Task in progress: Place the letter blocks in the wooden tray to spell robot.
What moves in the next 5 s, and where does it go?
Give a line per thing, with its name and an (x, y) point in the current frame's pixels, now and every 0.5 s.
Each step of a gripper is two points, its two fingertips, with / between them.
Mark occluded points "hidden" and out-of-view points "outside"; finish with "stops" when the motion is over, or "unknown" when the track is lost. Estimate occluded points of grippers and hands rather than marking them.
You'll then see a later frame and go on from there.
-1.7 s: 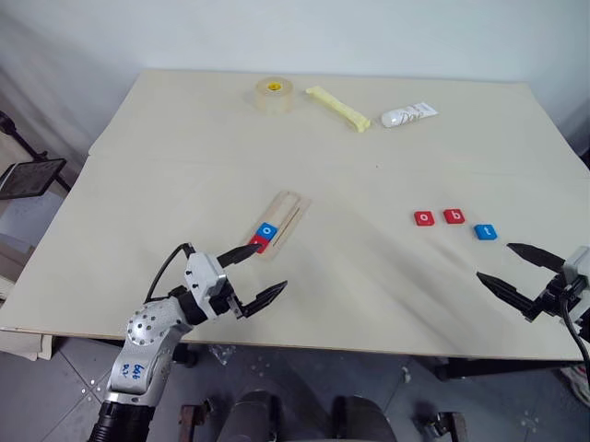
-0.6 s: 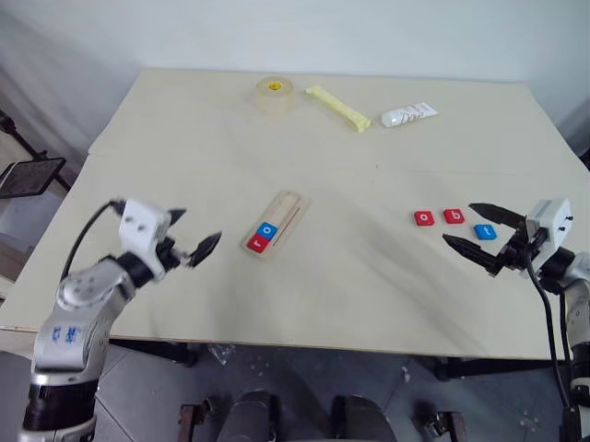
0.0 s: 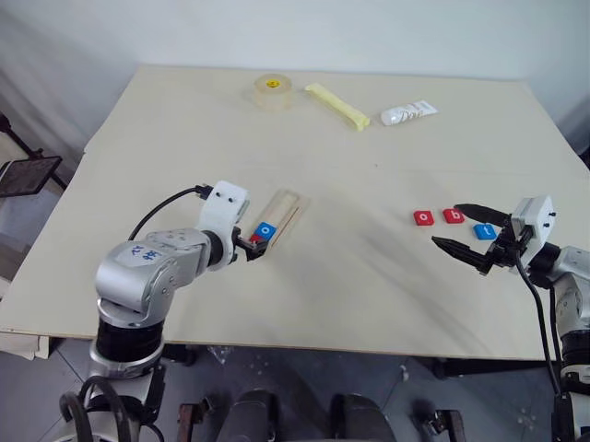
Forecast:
wooden tray: (276, 225) (279, 223) (282, 221) (292, 214) (336, 219) (351, 224) (345, 249) (360, 269) (371, 271) stops
red letter r block: (256, 243) (258, 241) (260, 239) (267, 230) (299, 228) (306, 226) (300, 245) (318, 262) (330, 265) stops
blue letter o block: (265, 231) (267, 230) (269, 229) (278, 220) (316, 222) (327, 223) (320, 245) (338, 263) (351, 266) stops
left gripper: (242, 225)/(268, 242) (246, 227)/(271, 244) (250, 229)/(274, 247) (258, 223)/(281, 242) (296, 215)/(310, 246) (309, 210)/(313, 248) (305, 229)/(304, 267) (323, 247)/(321, 284) (336, 250)/(334, 286) (336, 250)/(334, 286) (318, 251)/(320, 293)
right gripper: (454, 206)/(431, 237) (454, 208)/(431, 238) (454, 210)/(430, 240) (454, 211)/(430, 241) (476, 224)/(448, 255) (491, 234)/(460, 264) (491, 238)/(460, 267) (492, 244)/(460, 273) (498, 249)/(465, 278) (501, 250)/(467, 279) (514, 247)/(475, 266)

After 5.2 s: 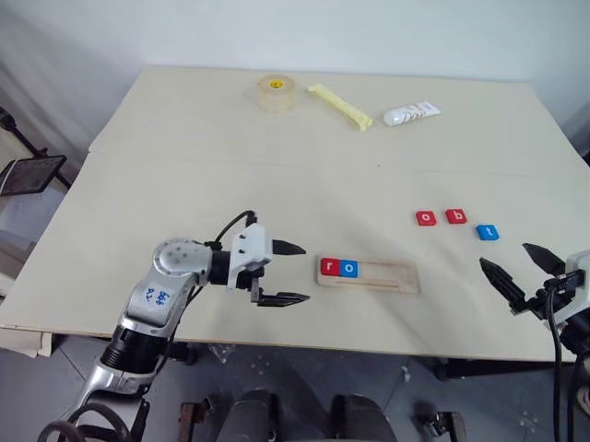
red letter b block: (455, 216) (455, 216) (454, 215) (455, 215) (454, 215) (449, 212) (448, 212) (450, 213) (457, 231) (461, 261) (459, 274)
left gripper: (306, 252)/(311, 297) (288, 250)/(291, 295) (288, 245)/(289, 292) (289, 246)/(289, 293) (293, 245)/(293, 292) (293, 247)/(294, 296) (293, 248)/(294, 297) (293, 252)/(294, 300) (288, 250)/(289, 298) (278, 246)/(281, 294) (274, 246)/(277, 293)
right gripper: (523, 244)/(480, 258) (523, 246)/(483, 262) (533, 242)/(493, 260) (532, 243)/(492, 261) (503, 207)/(465, 219) (481, 205)/(446, 213) (466, 205)/(434, 213) (461, 208)/(439, 211) (467, 228)/(447, 230) (472, 258)/(450, 258) (473, 270)/(442, 269)

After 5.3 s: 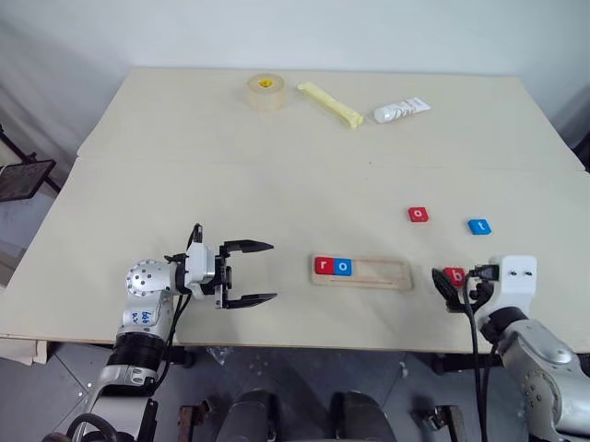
red letter b block: (454, 276) (452, 275) (453, 275) (445, 263) (422, 242) (382, 253) (363, 261) (361, 266) (361, 267) (366, 269) (366, 269)
right gripper: (473, 271)/(433, 269) (472, 259)/(448, 289) (455, 258)/(450, 289) (443, 254)/(441, 273) (421, 233)/(417, 252) (381, 243)/(379, 263) (362, 250)/(360, 270) (359, 254)/(358, 278) (364, 251)/(364, 287) (447, 249)/(429, 281) (504, 246)/(478, 274)

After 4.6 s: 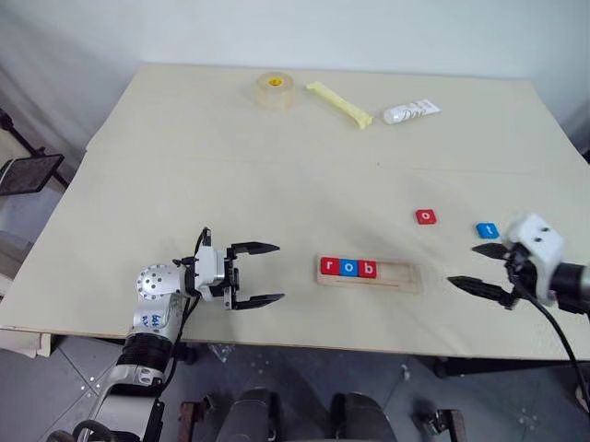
red letter o block: (426, 216) (424, 216) (425, 216) (424, 216) (422, 215) (421, 215) (421, 216) (444, 227) (457, 249) (453, 274) (453, 275)
right gripper: (471, 249)/(447, 278) (513, 246)/(486, 274) (527, 252)/(498, 273) (494, 234)/(464, 251) (461, 215)/(431, 230) (434, 202)/(403, 213) (431, 209)/(406, 216) (453, 224)/(431, 224) (469, 246)/(442, 242) (470, 271)/(436, 264) (478, 263)/(445, 282)

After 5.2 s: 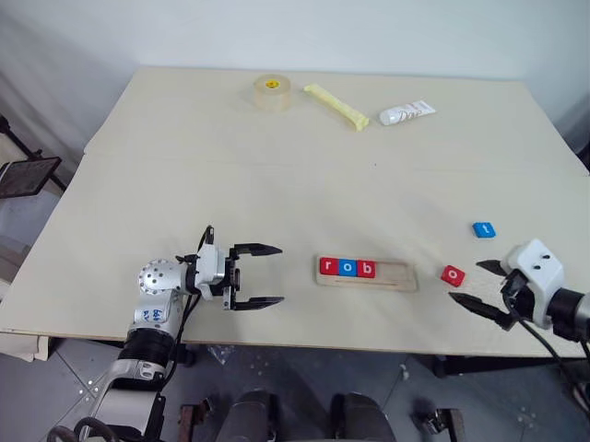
red letter o block: (453, 275) (456, 277) (451, 274) (409, 264) (395, 269) (392, 268) stops
blue letter t block: (484, 230) (488, 232) (489, 232) hidden hidden hidden hidden hidden (496, 235) (490, 232) (491, 233)
left gripper: (283, 251)/(285, 298) (276, 260)/(278, 308) (274, 262)/(277, 309) (279, 254)/(283, 301) (280, 254)/(283, 301) (279, 255)/(283, 302) (279, 253)/(284, 300) (283, 250)/(287, 296) (286, 245)/(290, 291) (286, 246)/(288, 293) (280, 253)/(283, 301)
right gripper: (476, 263)/(449, 293) (461, 265)/(444, 295) (453, 264)/(444, 282) (407, 253)/(407, 274) (392, 259)/(393, 279) (387, 256)/(388, 281) (381, 254)/(385, 291) (421, 239)/(411, 276) (527, 252)/(493, 276) (549, 253)/(509, 268) (512, 224)/(475, 232)

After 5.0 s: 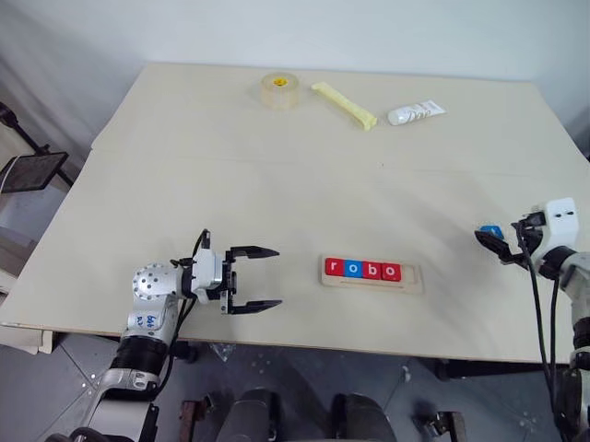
blue letter t block: (491, 233) (492, 231) (483, 263) (459, 274) (459, 275) (458, 275) (456, 274) (446, 263) (421, 269) (412, 271) (405, 271)
right gripper: (512, 224)/(475, 232) (502, 229)/(482, 232) (494, 262)/(471, 262) (470, 274)/(448, 272) (470, 269)/(447, 278) (462, 263)/(452, 288) (453, 261)/(454, 291) (448, 254)/(445, 274) (422, 259)/(420, 279) (411, 258)/(412, 287) (402, 253)/(405, 292)

